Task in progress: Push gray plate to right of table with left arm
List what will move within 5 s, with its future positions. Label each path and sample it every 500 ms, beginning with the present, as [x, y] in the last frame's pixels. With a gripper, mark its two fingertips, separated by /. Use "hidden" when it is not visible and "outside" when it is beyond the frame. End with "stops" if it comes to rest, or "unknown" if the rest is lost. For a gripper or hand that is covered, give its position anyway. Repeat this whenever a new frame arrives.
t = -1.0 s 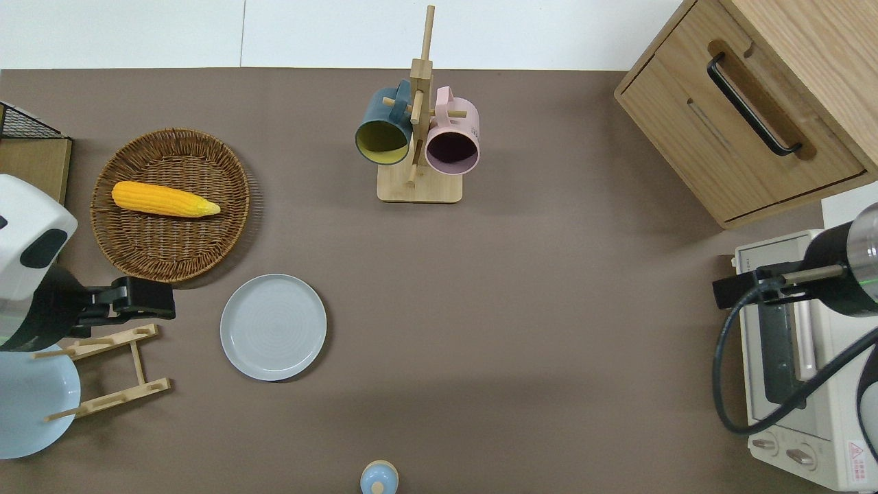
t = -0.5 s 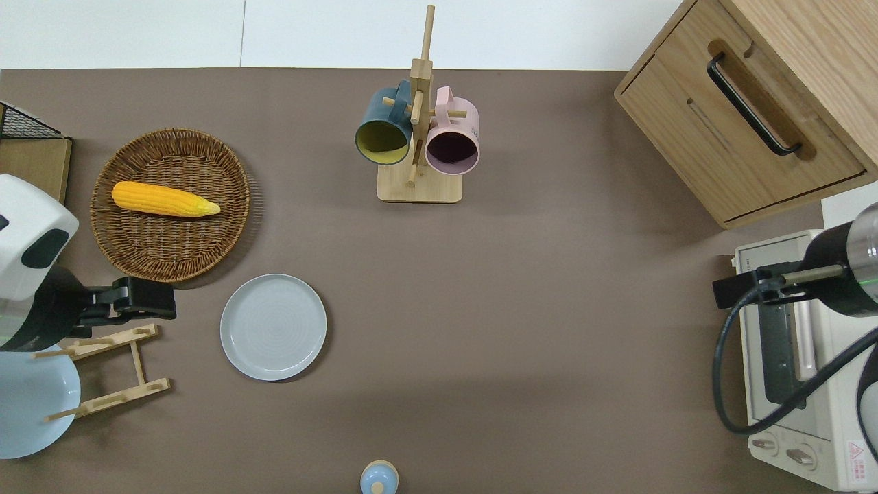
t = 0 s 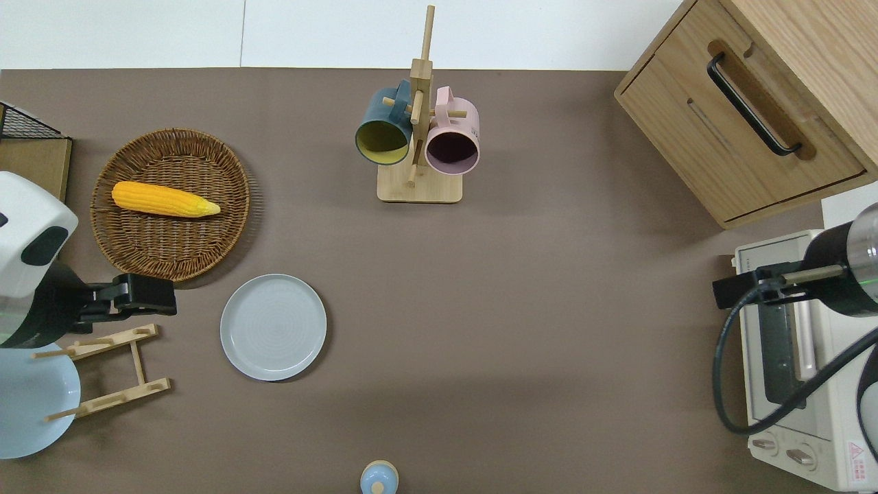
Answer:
gray plate: [273, 327] [273, 327] [273, 327] [273, 327] [273, 327] [273, 327] [273, 327] [273, 327] [273, 327] [285, 325] [352, 325]
robot's left gripper: [171, 307]/[93, 325] [168, 311]/[90, 329] [163, 314]/[85, 334] [169, 324]/[94, 343] [198, 322]/[136, 337] [220, 322]/[166, 336] [240, 334]/[193, 346] [236, 338]/[212, 344] [230, 338]/[227, 339] [266, 337]/[264, 338] [310, 337]/[308, 337]

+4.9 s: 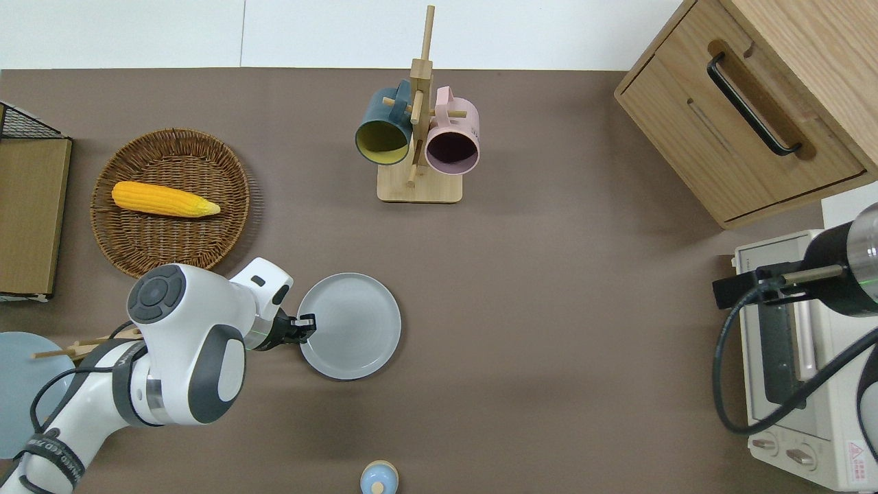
gray plate: [348, 325] [377, 324] [435, 333] [466, 339] [501, 343] [514, 345] stops
robot's left gripper: [304, 337]/[302, 338] [347, 340]/[345, 340] [406, 352]/[404, 353] [444, 362]/[442, 362] [469, 362]/[467, 363] [485, 360]/[464, 368] [475, 351]/[429, 365] [406, 333]/[356, 345] [329, 314]/[273, 326] [259, 300]/[195, 312] [185, 317]/[111, 331]

